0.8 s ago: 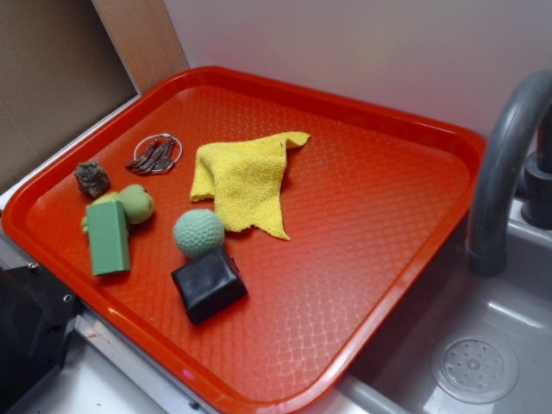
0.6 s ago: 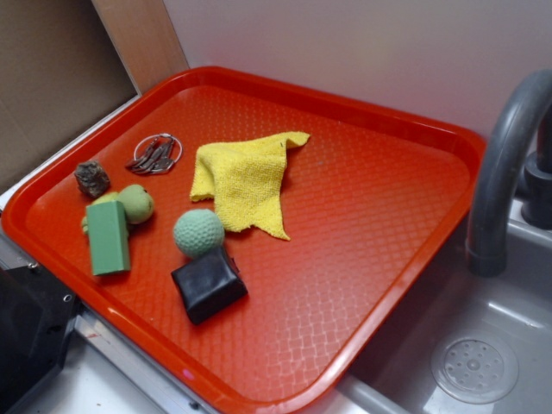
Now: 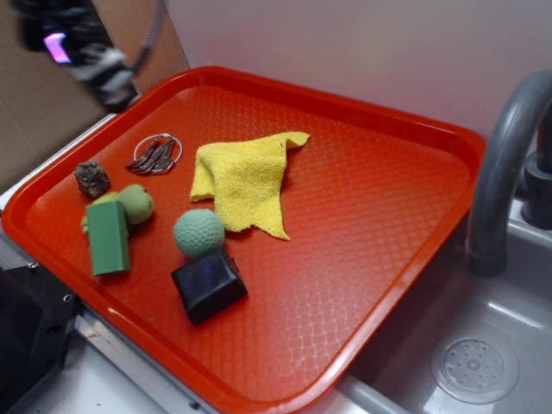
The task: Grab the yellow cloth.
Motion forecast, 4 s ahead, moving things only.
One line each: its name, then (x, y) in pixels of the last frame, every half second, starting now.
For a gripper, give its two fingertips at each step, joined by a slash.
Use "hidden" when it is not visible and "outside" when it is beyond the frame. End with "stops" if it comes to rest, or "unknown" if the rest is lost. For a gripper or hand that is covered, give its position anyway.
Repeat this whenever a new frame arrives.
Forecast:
yellow cloth: (245, 179) (245, 179) (245, 179) (245, 179) (245, 181) (245, 182) (246, 179) (239, 175) (194, 168)
keys on metal ring: (155, 154) (155, 154) (155, 154) (155, 154) (155, 154) (155, 154) (155, 154) (153, 154) (140, 155)
black robot gripper: (120, 108)/(36, 46) (201, 164)/(133, 118) (208, 172)/(140, 127) (226, 182)/(174, 155) (223, 185)/(175, 159) (206, 171)/(145, 134) (232, 187)/(176, 145) (253, 203)/(210, 163) (201, 182)/(175, 160)

